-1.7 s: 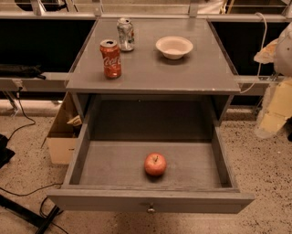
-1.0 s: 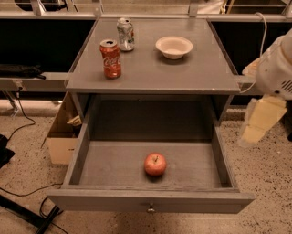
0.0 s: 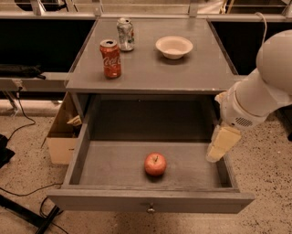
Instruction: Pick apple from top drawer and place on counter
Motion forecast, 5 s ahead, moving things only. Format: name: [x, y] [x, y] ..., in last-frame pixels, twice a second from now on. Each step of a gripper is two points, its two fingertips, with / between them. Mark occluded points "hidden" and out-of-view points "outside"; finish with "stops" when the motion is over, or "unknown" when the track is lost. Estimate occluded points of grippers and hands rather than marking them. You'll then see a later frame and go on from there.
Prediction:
red apple: [155, 165] [155, 165] [155, 165] [155, 165] [155, 165] [155, 164] [155, 161] [157, 151] [167, 126] [178, 106] [183, 98]
robot gripper: [211, 159]/[216, 98] [195, 164]/[197, 106] [179, 168]/[178, 114] [165, 175]/[164, 123] [157, 181]/[157, 133] [153, 184]/[153, 144] [151, 180]/[153, 147] [152, 167]/[155, 138] [163, 141]/[166, 115] [174, 120]/[177, 96] [178, 112]/[181, 88]

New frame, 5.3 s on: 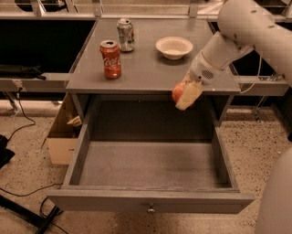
red apple: [184, 93] [208, 65] [216, 48] [201, 51] [187, 62] [181, 75] [178, 77] [184, 69] [189, 61] [185, 68] [185, 71]
robot gripper: [179, 107]/[182, 84] [202, 79]/[205, 55] [208, 62]/[211, 40] [192, 63]/[196, 42] [178, 74]/[183, 53] [172, 88]/[178, 66] [169, 90]/[175, 69] [174, 81]/[180, 61] [179, 72]/[185, 53] [175, 79]/[181, 59] [174, 81]/[180, 61]

